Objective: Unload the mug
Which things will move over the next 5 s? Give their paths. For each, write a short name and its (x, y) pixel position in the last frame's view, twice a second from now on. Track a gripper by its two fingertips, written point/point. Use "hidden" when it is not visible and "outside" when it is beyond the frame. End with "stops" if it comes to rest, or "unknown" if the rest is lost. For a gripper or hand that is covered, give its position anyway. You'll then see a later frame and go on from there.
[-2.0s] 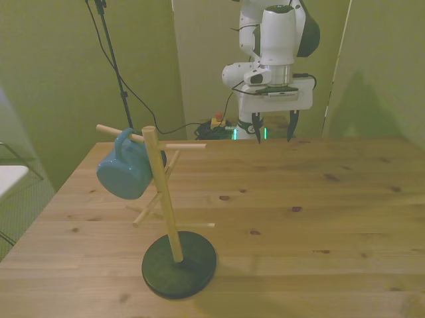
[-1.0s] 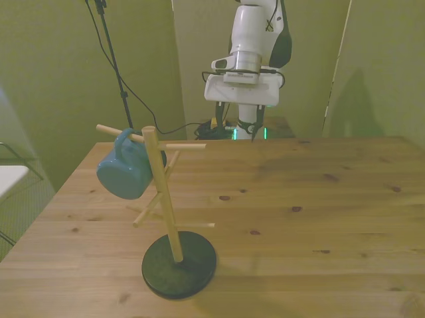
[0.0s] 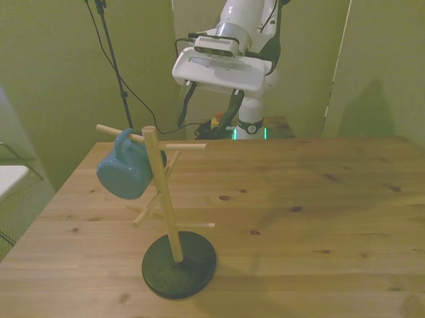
blue mug: (131, 166) (131, 166) (131, 166) (131, 166) (131, 166) (132, 163) (133, 161) (133, 158) (126, 157) (119, 155) (112, 148)
gripper: (183, 123)/(218, 131) (165, 129)/(202, 139) (167, 135)/(205, 144) (140, 136)/(174, 145) (120, 135)/(151, 144) (102, 144)/(135, 152) (92, 160)/(129, 169) (94, 162)/(122, 169) (99, 164)/(112, 167) (100, 164)/(101, 164) (96, 156)/(97, 156)

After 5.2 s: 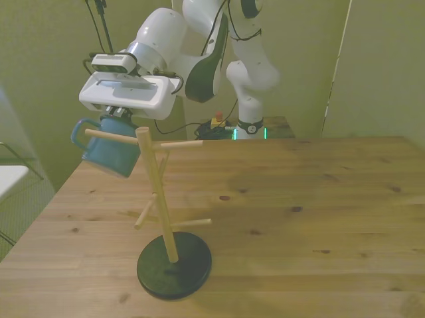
blue mug: (109, 146) (136, 144) (165, 143) (206, 151) (242, 170) (245, 190) (241, 213) (239, 218) stops
gripper: (95, 154)/(95, 154) (114, 157)/(114, 157) (145, 154)/(145, 154) (187, 159)/(187, 159) (226, 178)/(226, 178) (231, 192)/(231, 192) (223, 221)/(223, 221) (218, 222)/(223, 223) (211, 217)/(230, 219) (210, 197)/(246, 199) (221, 178)/(255, 178)

